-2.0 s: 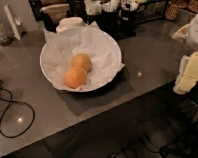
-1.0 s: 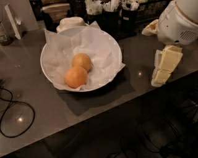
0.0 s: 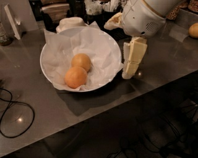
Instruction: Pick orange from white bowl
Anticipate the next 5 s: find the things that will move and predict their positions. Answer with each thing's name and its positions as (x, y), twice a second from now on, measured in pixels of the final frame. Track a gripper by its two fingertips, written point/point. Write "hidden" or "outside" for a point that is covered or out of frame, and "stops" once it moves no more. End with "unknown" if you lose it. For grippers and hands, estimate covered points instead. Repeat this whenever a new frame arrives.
robot gripper: (126, 77)/(105, 27) (113, 75)/(95, 27) (98, 75)/(87, 28) (93, 73)/(83, 30) (90, 75)/(75, 34) (89, 77)/(67, 38) (95, 77)/(62, 42) (95, 73)/(56, 41) (94, 72)/(53, 42) (93, 73)/(51, 44) (92, 78)/(50, 50)

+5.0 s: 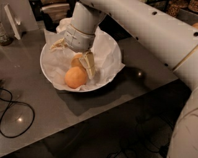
bright orange: (76, 77) (76, 77) (73, 76) (69, 75) (68, 75) (66, 75) (66, 75) (65, 73) (61, 67) (63, 62) (65, 62)
yellowish orange: (81, 63) (81, 63) (82, 63) (83, 64) (84, 64) (84, 65) (83, 65) (83, 65) (85, 66) stops
white bowl: (81, 59) (81, 59) (80, 60) (78, 60) stops
white paper liner: (82, 59) (82, 59) (80, 59) (78, 59) (77, 59) (76, 59) (75, 60) (75, 59) (74, 57) (75, 56) (76, 57)
robot gripper: (92, 78)/(50, 50) (88, 79)/(52, 54) (84, 80)/(54, 58) (80, 81)/(56, 63) (85, 86)/(53, 65) (85, 85)/(53, 63) (75, 85)/(58, 65) (75, 83)/(57, 63) (70, 77)/(54, 57) (72, 73)/(57, 52) (74, 73)/(61, 52)

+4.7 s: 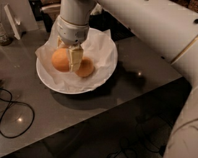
bright orange: (63, 60) (66, 62) (69, 65) (64, 70) (61, 72) (61, 72) (64, 74) (66, 76) stops
white paper liner: (76, 56) (76, 57) (76, 58) (73, 59) stops
robot gripper: (73, 71)/(58, 50) (75, 74)/(62, 53) (77, 77)/(66, 56) (71, 81)/(59, 60) (69, 82)/(56, 62) (68, 82)/(56, 62) (73, 84)/(55, 60) (77, 86)/(53, 58) (77, 86)/(54, 57) (78, 86)/(55, 55) (79, 86)/(57, 53)

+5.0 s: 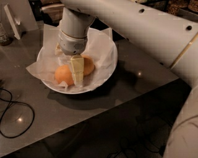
robot gripper: (79, 86)/(57, 53) (70, 87)/(53, 55) (68, 84)/(54, 55) (70, 80)/(57, 53) (71, 81)/(58, 54) (72, 84)/(57, 57) (71, 85)/(59, 60) (70, 85)/(61, 63) (70, 85)/(62, 64) (71, 86)/(61, 62) (75, 90)/(59, 58)

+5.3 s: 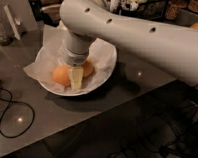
robot gripper: (76, 90)/(60, 54) (75, 84)/(63, 49) (75, 78)/(65, 44) (73, 83)/(61, 45) (71, 84)/(62, 55) (71, 83)/(64, 58) (72, 84)/(65, 61) (72, 86)/(64, 60) (71, 87)/(63, 60) (66, 87)/(61, 61) (63, 88)/(62, 62)

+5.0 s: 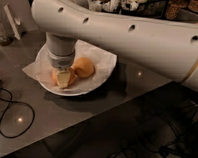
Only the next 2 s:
bright orange: (64, 76) (69, 77) (80, 79) (79, 78) (77, 78)
yellowish orange: (84, 68) (87, 67) (92, 67) (90, 65) (89, 64)
white bowl: (76, 63) (77, 62) (81, 61) stops
white paper liner: (73, 62) (77, 62) (88, 61) (85, 61) (81, 61)
robot gripper: (63, 88)/(62, 62) (67, 88)/(67, 63) (78, 89)/(80, 64) (78, 88)/(80, 61) (80, 91)/(81, 56)

